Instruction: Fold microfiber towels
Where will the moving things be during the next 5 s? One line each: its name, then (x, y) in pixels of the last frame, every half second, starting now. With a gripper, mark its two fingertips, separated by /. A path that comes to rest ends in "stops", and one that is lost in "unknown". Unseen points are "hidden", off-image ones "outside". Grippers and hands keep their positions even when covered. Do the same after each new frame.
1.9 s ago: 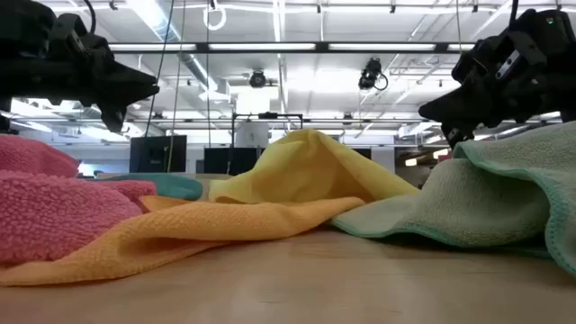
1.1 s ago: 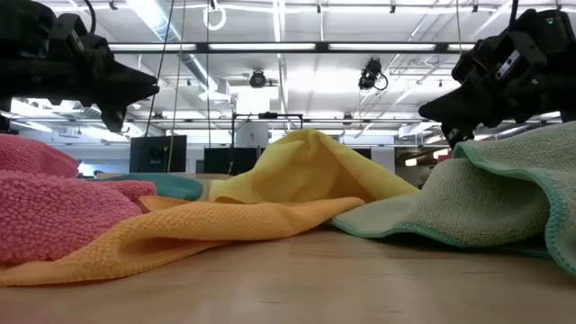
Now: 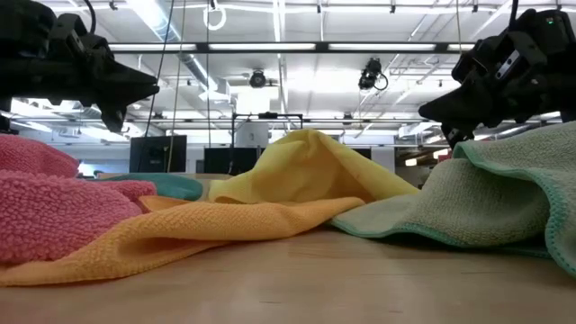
yellow towel: (311, 176) (311, 176) (311, 176) (311, 176) (311, 176) (311, 176) (311, 176) (309, 177) (307, 176) (325, 126) (302, 132)
robot's left gripper: (159, 90)/(157, 82) (160, 87)/(157, 80) (163, 89)/(162, 84) (192, 91)/(192, 91) (221, 92)/(221, 92) (238, 168)/(237, 168) (270, 182)/(234, 186) (257, 185)/(228, 187) (255, 165)/(254, 165) (320, 35)/(320, 35) (306, 40)/(306, 40)
robot's right gripper: (420, 112)/(419, 113) (420, 112)/(419, 113) (412, 101)/(411, 102) (382, 85)/(381, 86) (382, 108)/(382, 109) (389, 110)/(388, 111) (400, 125)/(400, 126) (408, 137)/(408, 137) (407, 131)/(406, 132) (394, 39)/(394, 40) (383, 49)/(383, 49)

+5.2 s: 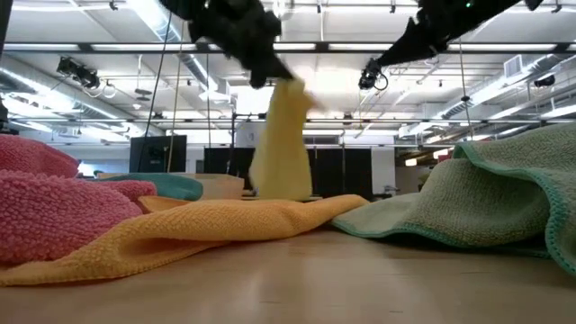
yellow towel: (283, 150) (272, 188) (270, 187) (265, 174) (262, 174) (260, 175) (275, 169) (295, 162) (315, 155) (337, 192) (341, 197)
light green towel: (491, 198) (491, 198) (490, 200) (486, 209) stops
robot's left gripper: (294, 80)/(294, 80) (270, 168)/(270, 167) (272, 156)/(272, 156) (271, 124)/(271, 124) (268, 127)/(268, 127) (268, 128)/(268, 128) (268, 128)/(268, 128) (276, 118)/(276, 118) (285, 99)/(285, 99) (249, 169)/(226, 175) (328, 168)/(311, 184)
robot's right gripper: (377, 66)/(378, 67) (353, 147)/(353, 148) (335, 218)/(335, 218) (341, 125)/(341, 125) (314, 178)/(319, 182) (311, 181)/(330, 187) (308, 196)/(325, 200) (339, 159)/(340, 159) (382, 102)/(382, 102) (427, 193)/(427, 193) (419, 187)/(419, 187)

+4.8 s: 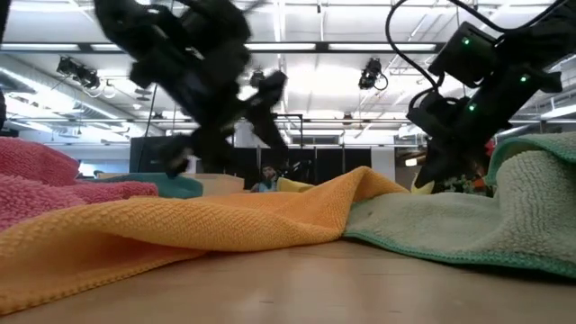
yellow towel: (340, 195) (342, 200) (344, 199) (345, 199) (347, 199) (347, 199) (348, 192) (339, 105) (328, 136) (311, 176) (311, 177)
robot's left gripper: (295, 159)/(272, 180) (317, 203)/(303, 214) (322, 196)/(310, 206) (314, 179)/(303, 187) (314, 192)/(304, 199) (314, 206)/(304, 213) (318, 199)/(317, 200) (309, 52)/(309, 52) (270, 73)/(270, 73) (255, 136)/(254, 136) (259, 136)/(258, 136)
robot's right gripper: (419, 186)/(419, 186) (420, 188)/(420, 188) (420, 189)/(420, 189) (422, 191)/(422, 191) (421, 190)/(421, 190) (421, 190)/(422, 190) (421, 189)/(421, 189) (389, 66)/(389, 66) (395, 110)/(395, 110) (437, 169)/(441, 173) (462, 172)/(443, 164)

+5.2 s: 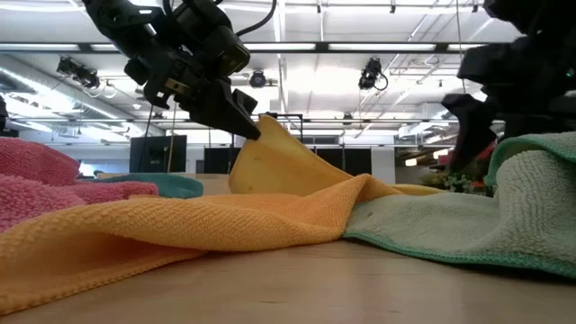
yellow towel: (311, 177) (311, 177) (312, 176) (350, 87) (347, 103) (323, 109) (346, 151) (369, 190) stops
robot's left gripper: (260, 136)/(260, 136) (262, 135)/(261, 135) (263, 134)/(262, 133) outside outside (269, 12)/(269, 10) (251, 145)/(250, 144) (244, 203)/(236, 202) (261, 185)/(240, 195) (245, 175)/(222, 196) (241, 191)/(219, 211)
robot's right gripper: (480, 183)/(454, 173) (488, 216)/(466, 200) (456, 180)/(455, 179) outside outside outside (441, 111)/(441, 111) (437, 160)/(437, 160) (433, 155)/(433, 156) stops

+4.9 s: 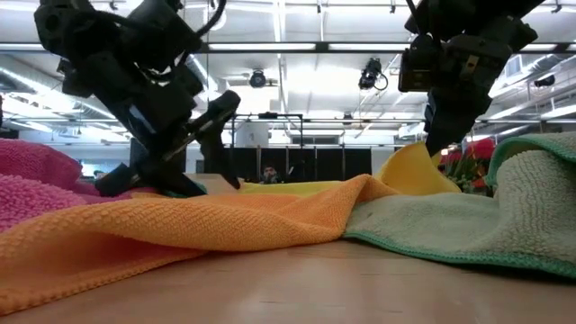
yellow towel: (371, 189) (371, 189) (371, 189) (371, 189) (349, 159) (327, 99) (339, 144) (339, 172) (321, 179) (308, 188) (314, 202)
robot's left gripper: (240, 188)/(219, 208) (252, 179)/(233, 200) (254, 174)/(238, 192) (257, 178)/(250, 186) (278, 77)/(278, 77) (269, 2)/(269, 2) (277, 59)/(277, 59) (258, 110)/(258, 110) (253, 134)/(253, 134) (246, 138)/(248, 139) (256, 147)/(257, 145)
robot's right gripper: (429, 155)/(429, 155) (429, 155)/(429, 155) (429, 155)/(429, 155) (429, 155)/(429, 155) (426, 103)/(426, 103) outside (430, 77)/(430, 77) (443, 141)/(443, 142) (394, 152)/(394, 152) (384, 176)/(385, 176) (378, 166)/(385, 171)

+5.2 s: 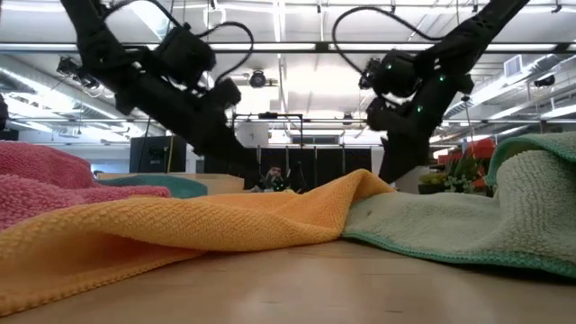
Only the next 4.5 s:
yellow towel: (317, 207) (320, 209) (320, 209) (320, 209) (320, 209) (328, 209) (342, 209) (342, 209) (342, 209) (356, 209)
orange towel: (171, 232) (171, 232) (171, 231) (171, 231) (171, 231) (150, 227) (115, 221) (120, 222) (120, 222) (79, 207)
light green towel: (489, 212) (489, 212) (489, 212) (489, 212) (489, 212) (487, 213) (483, 214) (483, 214) (472, 232) (256, 225)
pink towel: (51, 196) (51, 196) (51, 196) (51, 196) (51, 196) (44, 199) (32, 203) (32, 203) (32, 203) (32, 190)
robot's left gripper: (262, 169)/(262, 169) (279, 189)/(279, 189) (289, 178)/(289, 178) (276, 210)/(276, 210) (343, 168)/(343, 168) (352, 253)/(352, 254) (185, 155)/(185, 155) (483, 92)/(483, 92) (504, 275)/(505, 275) (169, 186)/(169, 186)
robot's right gripper: (380, 185)/(382, 187) (412, 217)/(412, 217) (388, 139)/(388, 139) (340, 189)/(340, 189) (344, 193)/(344, 193) (366, 213)/(366, 213) (366, 193)/(366, 193) (381, 129)/(381, 129) (402, 122)/(402, 122) (404, 160)/(404, 161)

